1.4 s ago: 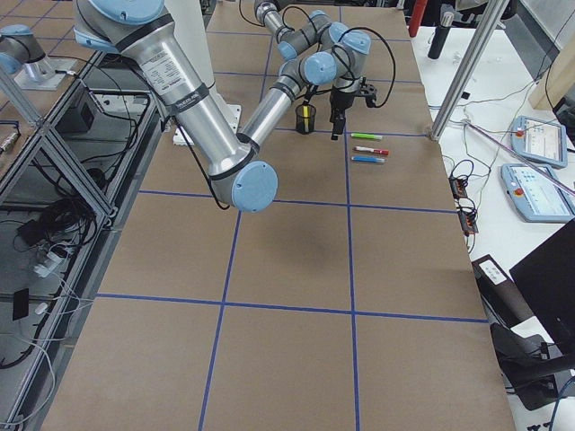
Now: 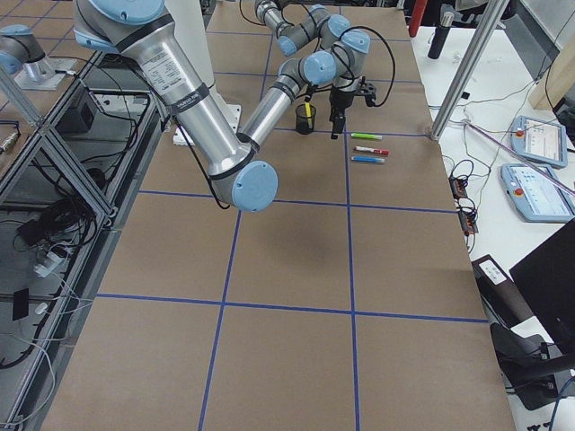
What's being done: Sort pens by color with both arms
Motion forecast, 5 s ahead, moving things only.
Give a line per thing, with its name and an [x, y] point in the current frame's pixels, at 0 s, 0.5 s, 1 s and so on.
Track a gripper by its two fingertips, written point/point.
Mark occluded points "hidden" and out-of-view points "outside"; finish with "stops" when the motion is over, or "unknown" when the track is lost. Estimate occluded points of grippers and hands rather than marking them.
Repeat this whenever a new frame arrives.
yellow marker pen: [309, 116] [317, 99] hidden hidden hidden [377, 117] [375, 121] [373, 126] [370, 130] stops
robot's left gripper: [308, 100]/[306, 102] [315, 85]/[314, 87] [324, 68]/[323, 69] [339, 70]/[339, 71] [358, 88]/[359, 89] [367, 109]/[368, 110] [367, 114]/[368, 115] [363, 108]/[366, 116] [356, 94]/[355, 104] [351, 52]/[347, 63] [357, 10]/[350, 20]
robot's right gripper: [332, 122]/[333, 139] [332, 121]/[334, 138] [332, 122]/[334, 138] [333, 123]/[335, 139] [333, 123]/[335, 139] [333, 123]/[335, 139] [333, 124]/[335, 140] [334, 124]/[336, 140] [342, 135]/[346, 152] [350, 167]/[357, 186] [358, 223]/[369, 247]

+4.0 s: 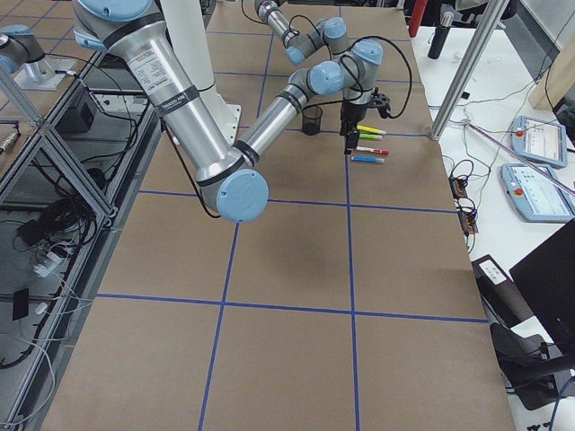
robot's left gripper: [355, 93]/[355, 103] [351, 50]/[347, 61] [357, 8]/[350, 19] outside/[348, 1] outside outside stops
robot's right gripper: [342, 136]/[347, 153] [351, 168]/[358, 188] [358, 226]/[369, 250] [347, 277]/[359, 309] [335, 294]/[341, 328] [338, 287]/[342, 320] [342, 284]/[348, 316] [345, 279]/[352, 311] [347, 273]/[355, 304] stops

